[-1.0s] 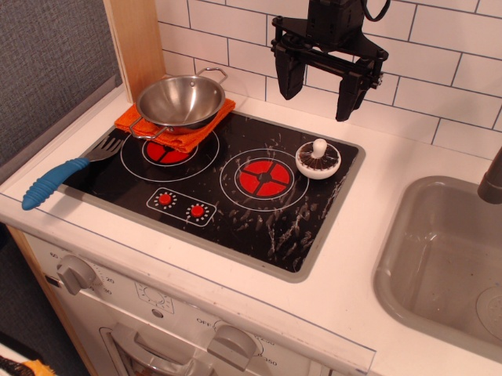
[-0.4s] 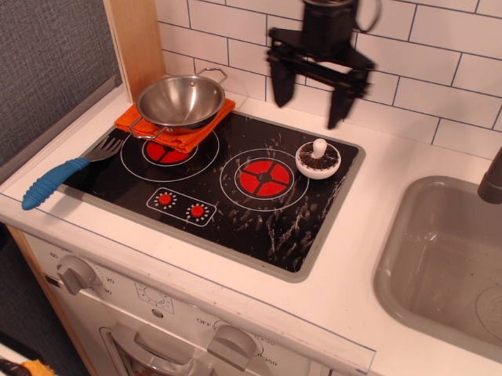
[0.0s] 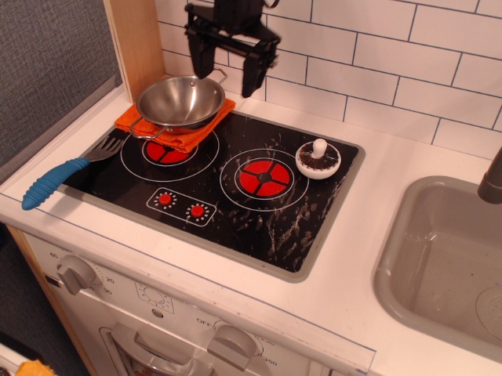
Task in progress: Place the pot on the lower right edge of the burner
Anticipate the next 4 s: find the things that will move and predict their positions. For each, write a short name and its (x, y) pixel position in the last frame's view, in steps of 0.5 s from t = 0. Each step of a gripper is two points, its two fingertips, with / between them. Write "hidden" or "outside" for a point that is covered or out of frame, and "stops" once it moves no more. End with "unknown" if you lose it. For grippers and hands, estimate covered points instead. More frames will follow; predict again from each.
small steel pot: (180, 103) (180, 104) (180, 104) (203, 114) (226, 124) (204, 185) (216, 211) (217, 225) (233, 235)
black robot gripper: (202, 77)/(246, 96) (198, 109)/(242, 124) (206, 116)/(229, 126) (229, 117)/(246, 125) (252, 117)/(263, 124) (237, 186)/(248, 194) (245, 219)/(257, 228) (247, 220)/(269, 234) (264, 183)/(323, 215)

